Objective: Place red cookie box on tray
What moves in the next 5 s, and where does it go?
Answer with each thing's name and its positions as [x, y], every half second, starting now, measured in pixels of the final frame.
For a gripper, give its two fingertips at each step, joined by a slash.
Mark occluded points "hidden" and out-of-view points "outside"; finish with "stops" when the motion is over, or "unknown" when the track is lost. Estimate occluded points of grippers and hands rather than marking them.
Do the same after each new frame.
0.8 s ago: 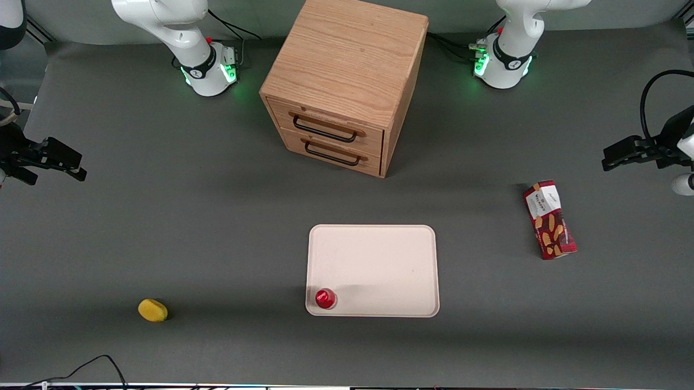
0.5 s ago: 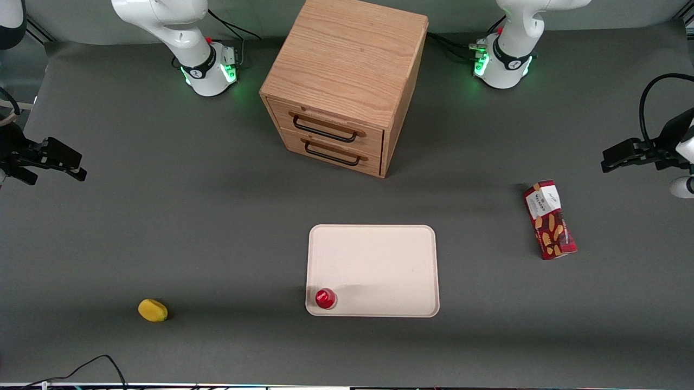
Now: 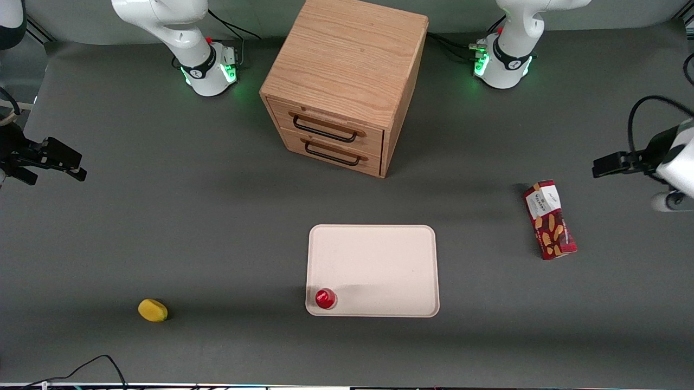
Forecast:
red cookie box: [550, 220] [550, 220] [550, 220] [550, 220] [549, 216] [548, 211] [517, 212] [452, 240] [425, 264] [423, 271] [421, 273]
gripper: [595, 174]/[641, 171] [575, 207]/[613, 204] [546, 212]/[578, 208] [539, 220]/[560, 218] [546, 222]/[548, 222] [560, 214]/[562, 214] [522, 211]/[524, 210] [441, 239]/[443, 239] [422, 267]/[424, 266] [422, 273]/[423, 272] [420, 274]/[423, 274]

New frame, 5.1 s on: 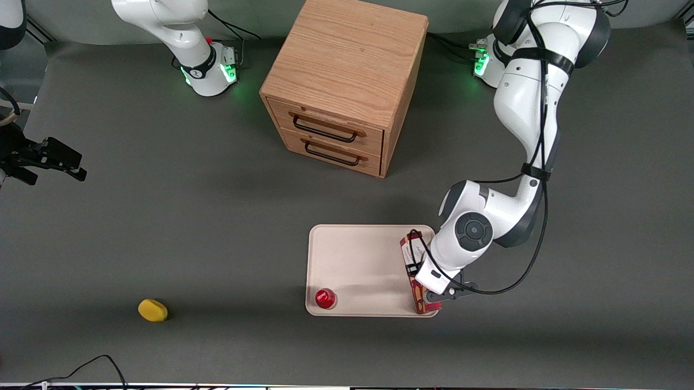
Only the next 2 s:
gripper: [418, 275]/[425, 273] [420, 262]/[451, 255] [497, 242]/[536, 237] [573, 193]/[618, 190] [627, 157]/[675, 154]

